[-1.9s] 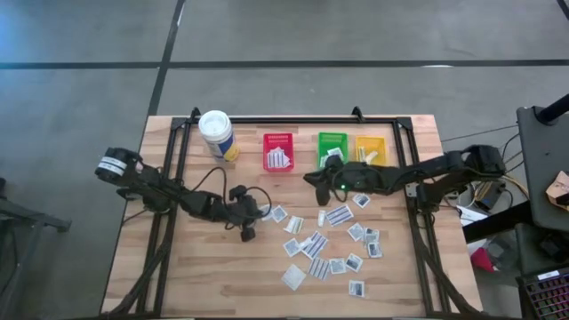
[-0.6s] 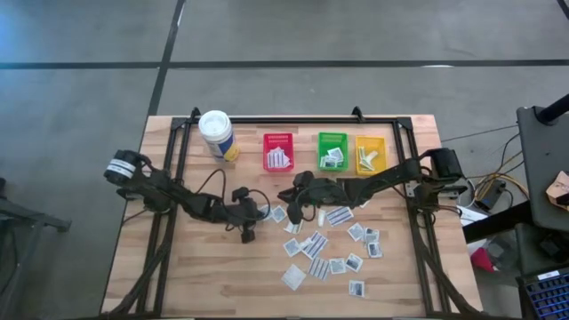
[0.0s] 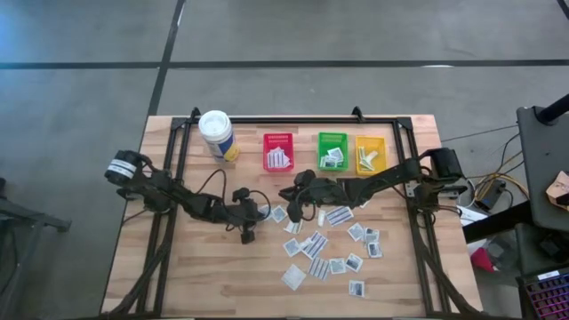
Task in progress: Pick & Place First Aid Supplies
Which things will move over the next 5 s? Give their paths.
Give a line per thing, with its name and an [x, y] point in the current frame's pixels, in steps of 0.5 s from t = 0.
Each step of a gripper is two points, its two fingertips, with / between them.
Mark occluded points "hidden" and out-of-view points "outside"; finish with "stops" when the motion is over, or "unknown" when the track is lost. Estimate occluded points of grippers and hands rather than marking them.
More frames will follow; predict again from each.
small square wipe packet: [265, 212] [266, 212] [266, 212] [266, 212] [266, 212] [266, 212] [267, 212] [267, 212] [267, 211] [271, 209] [284, 198]
robot's right gripper: [279, 194]/[280, 192] [280, 195]/[282, 193] [282, 199]/[285, 195] [275, 200]/[277, 196] [272, 202]/[275, 198] [270, 206]/[273, 202] [270, 208]/[273, 205] [270, 211]/[272, 209] [271, 210]/[271, 210] [272, 209]/[272, 209] [281, 201]/[281, 201]

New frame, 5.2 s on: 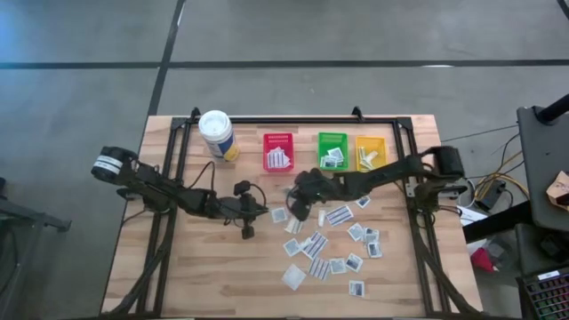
small square wipe packet: [291, 192] [317, 166] [330, 155] [331, 155] [330, 156] [329, 158] stops
robot's left gripper: [268, 209]/[268, 210] [269, 209]/[269, 211] [269, 208]/[269, 209] [270, 203]/[270, 205] [270, 203]/[270, 205] [270, 207]/[270, 209] [270, 215]/[270, 217] [270, 218]/[270, 219] [275, 221]/[275, 222] stops
robot's right gripper: [289, 196]/[289, 196] [315, 170]/[315, 170] [327, 157]/[327, 157] [327, 161]/[327, 161] [327, 161]/[327, 161] [327, 157]/[331, 155] [317, 167]/[320, 164] [313, 195]/[314, 192] [304, 211]/[305, 208] [292, 217]/[293, 215] [290, 204]/[292, 202]

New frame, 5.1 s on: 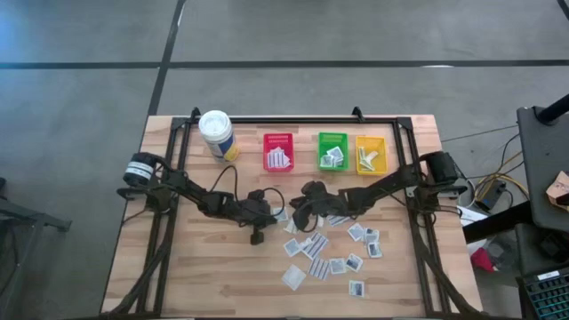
small square wipe packet: [279, 214] [279, 214] [279, 214] [280, 214] hidden hidden [290, 204] hidden hidden [330, 157] [328, 160]
robot's right gripper: [290, 204]/[291, 202] [282, 206]/[285, 202] [281, 211]/[284, 207] [280, 223]/[282, 219] [280, 220]/[282, 217] [281, 217]/[281, 217] [291, 198]/[291, 198] [306, 170]/[306, 170] [322, 156]/[322, 156] [332, 159]/[332, 158] [332, 159]/[333, 159]

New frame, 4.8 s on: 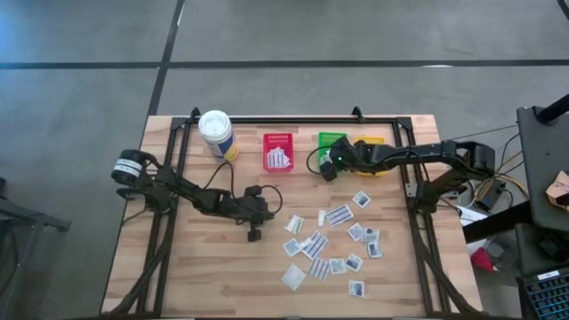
robot's left gripper: [274, 216]/[274, 218] [275, 216]/[275, 218] [276, 216]/[276, 218] [283, 217]/[283, 219] [291, 217]/[291, 219] [294, 212]/[294, 214] [288, 217]/[288, 219] [288, 217]/[288, 219] [288, 217]/[287, 219] [284, 216]/[284, 218] [279, 218]/[279, 219]
robot's right gripper: [333, 159]/[333, 159] [333, 156]/[337, 154] [333, 171]/[336, 168] [332, 204]/[334, 201] [344, 213]/[346, 211] [351, 213]/[354, 211] [350, 213]/[353, 211] [349, 216]/[354, 214] [347, 217]/[351, 215] [349, 216]/[349, 216] [345, 217]/[345, 217]

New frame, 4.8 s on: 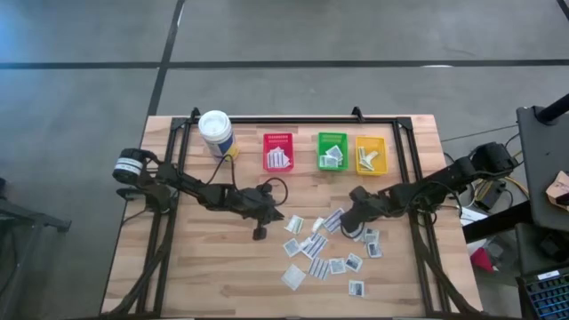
blue-striped bandage pack: [335, 220] [328, 218] [321, 215] [314, 215] [309, 223] [305, 223] [304, 221] [302, 217] [301, 212] [299, 191] [296, 170]
robot's left gripper: [283, 217]/[283, 218] [278, 217]/[278, 219] [283, 215]/[283, 217] [287, 213]/[287, 220] [289, 219]/[288, 226] [293, 221]/[291, 228] [297, 214]/[296, 221] [297, 213]/[296, 219] [297, 214]/[297, 215] [297, 213]/[297, 213] [296, 177]/[296, 177]
robot's right gripper: [347, 217]/[347, 217] [341, 216]/[341, 216] [332, 216]/[332, 216] [325, 214]/[325, 214] [321, 222]/[321, 222] [318, 224]/[318, 224] [316, 221]/[316, 221] [314, 217]/[314, 217] [314, 216]/[314, 216] [313, 210]/[313, 206] [325, 205]/[327, 198]

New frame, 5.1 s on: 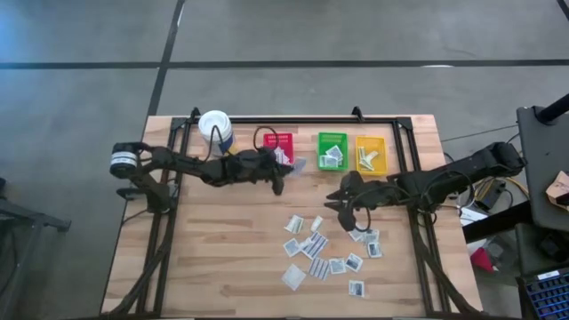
blue-striped bandage pack: [296, 166] [287, 155] [279, 147] [280, 151] [277, 156] stops
robot's left gripper: [293, 168]/[293, 168] [279, 149]/[279, 149] [276, 150]/[276, 150] [276, 152]/[277, 152] [275, 148]/[278, 150] [291, 179]/[292, 182] [288, 213]/[288, 217] [286, 223]/[286, 226] [290, 228]/[290, 228] stops
robot's right gripper: [325, 205]/[327, 199] [326, 206]/[327, 200] [326, 205]/[327, 200] [326, 205]/[327, 201] [326, 205]/[327, 201] [326, 205]/[327, 202] [320, 215]/[321, 213] [312, 220]/[314, 218] [305, 220]/[306, 218] [304, 219]/[305, 217] [301, 213]/[304, 209]

